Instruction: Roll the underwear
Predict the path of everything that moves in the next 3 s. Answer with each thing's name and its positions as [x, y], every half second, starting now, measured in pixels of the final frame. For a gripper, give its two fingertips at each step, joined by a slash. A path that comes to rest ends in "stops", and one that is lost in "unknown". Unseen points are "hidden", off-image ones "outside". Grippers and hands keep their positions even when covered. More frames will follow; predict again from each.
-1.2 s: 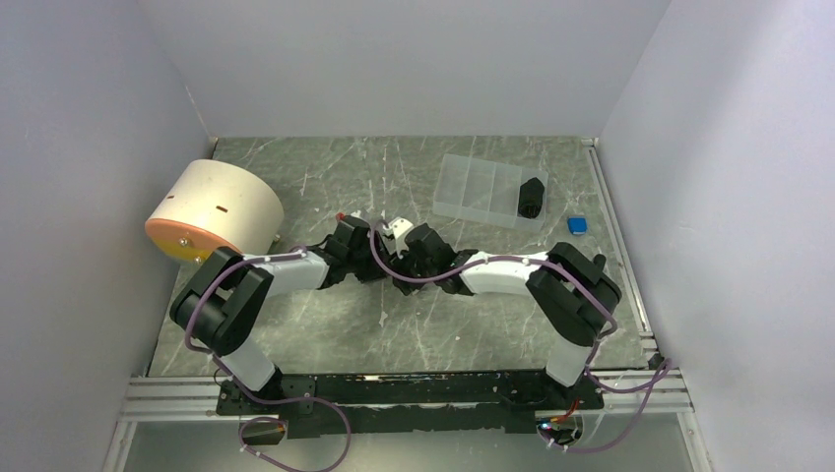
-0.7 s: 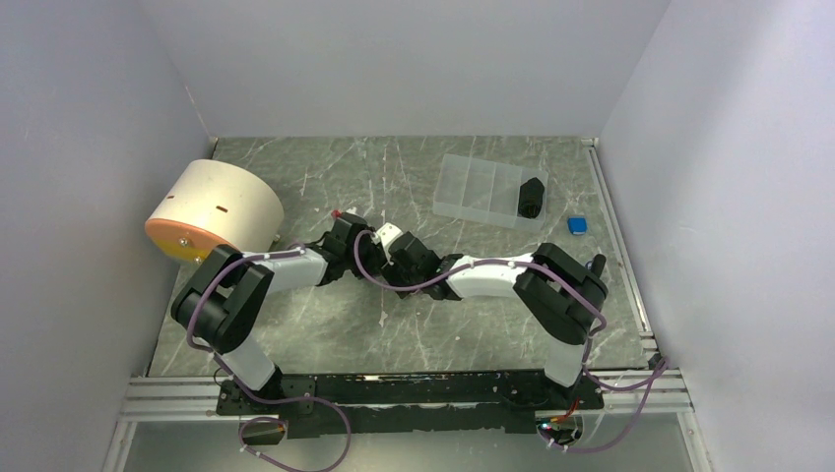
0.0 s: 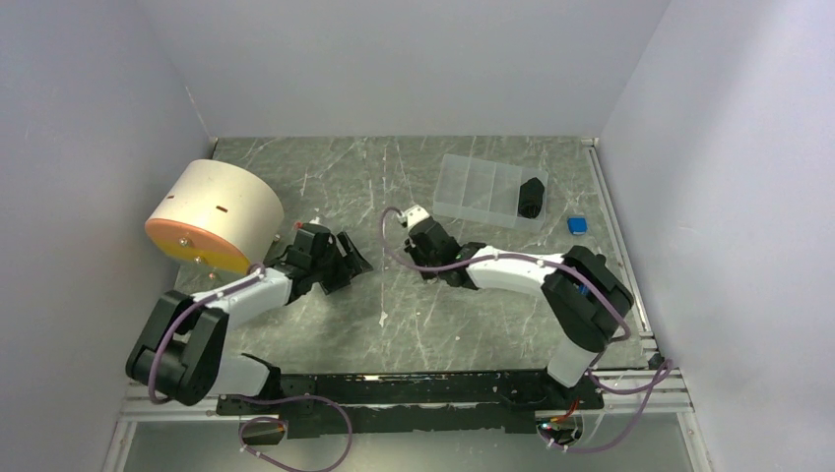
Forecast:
robot's left gripper: [350, 281]/[371, 267] [346, 280]/[370, 269] [327, 280]/[357, 272] [318, 281]/[349, 272] [319, 269]/[351, 261] [310, 229]/[345, 223] [285, 221]/[324, 215]
robot's right gripper: [421, 263]/[425, 261] [470, 181]/[475, 180] [509, 188]/[514, 188] [501, 196]/[507, 196] [495, 161]/[523, 163] [494, 163]/[529, 166] [492, 212]/[526, 220]

